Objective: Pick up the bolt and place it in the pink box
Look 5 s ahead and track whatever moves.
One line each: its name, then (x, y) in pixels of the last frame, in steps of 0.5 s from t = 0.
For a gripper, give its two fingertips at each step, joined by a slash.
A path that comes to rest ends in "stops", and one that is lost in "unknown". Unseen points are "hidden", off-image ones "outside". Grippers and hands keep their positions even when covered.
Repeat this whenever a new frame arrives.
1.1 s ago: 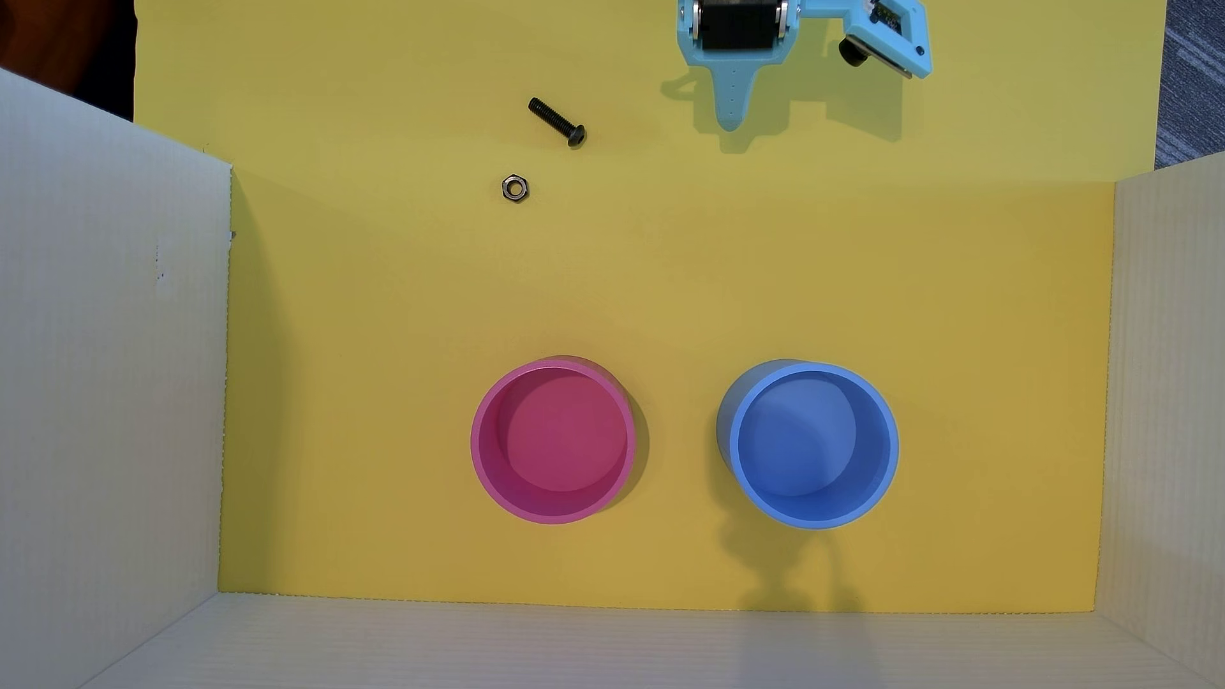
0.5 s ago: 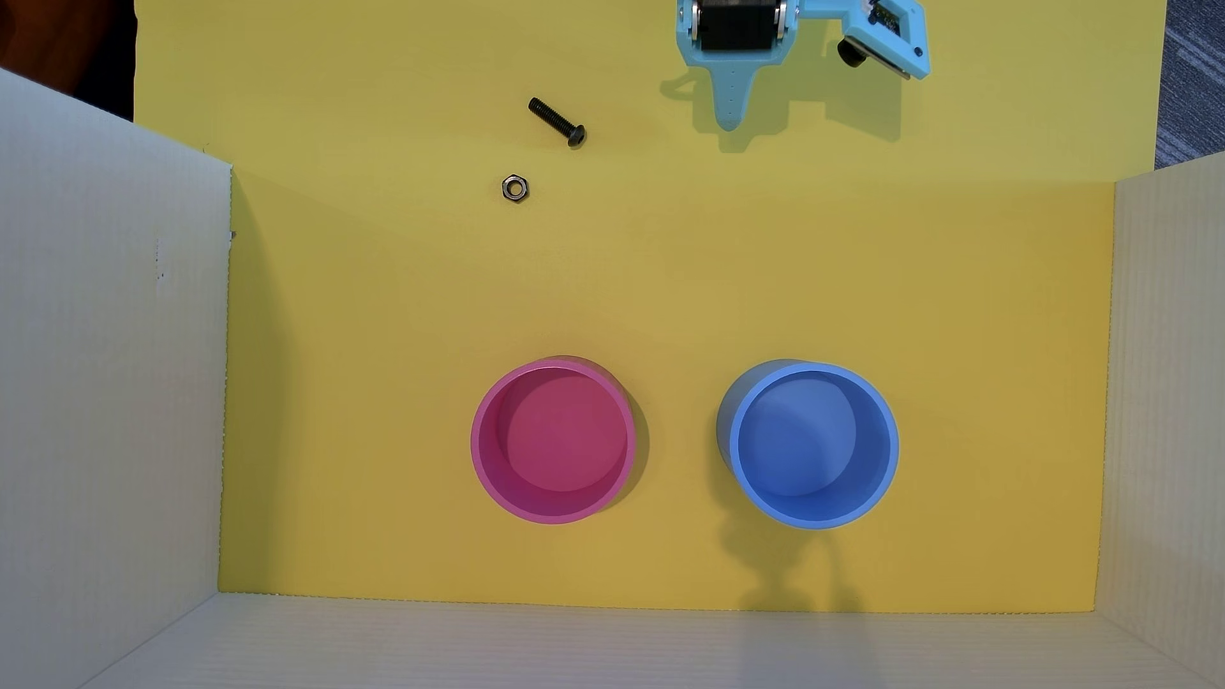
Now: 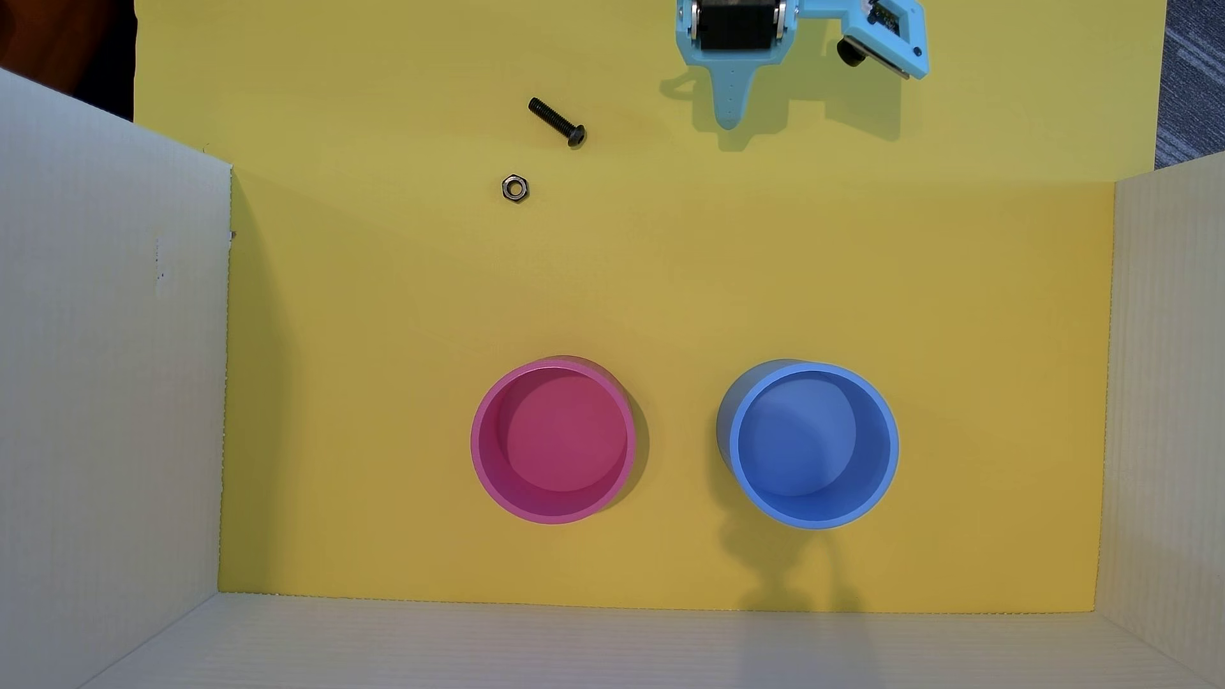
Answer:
gripper: (720, 110)/(721, 111) (528, 87)/(528, 87) (500, 78)/(498, 79) (544, 86)/(530, 108) (568, 82)/(556, 109) (564, 89)/(552, 115) (566, 97)/(553, 125) (568, 96)/(555, 125) (569, 95)/(566, 103) (561, 111)/(559, 115) (563, 219)/(562, 224)

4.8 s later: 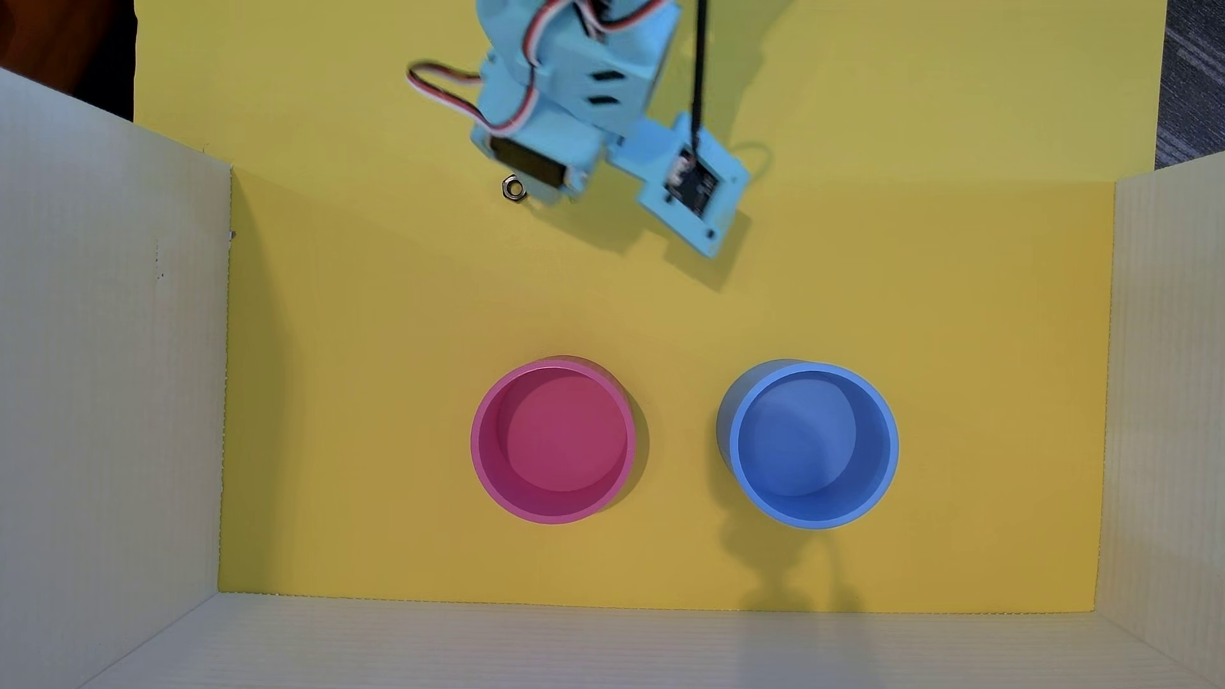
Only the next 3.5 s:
black bolt: hidden hidden hidden hidden (561, 433) (541, 422) (521, 411) (521, 411)
gripper: (557, 172)/(555, 177) (612, 285)/(611, 291) (608, 391)/(606, 396) (599, 435)/(597, 441) (603, 405)/(600, 416) (639, 294)/(639, 296) (669, 204)/(669, 204) (737, 165)/(738, 165)

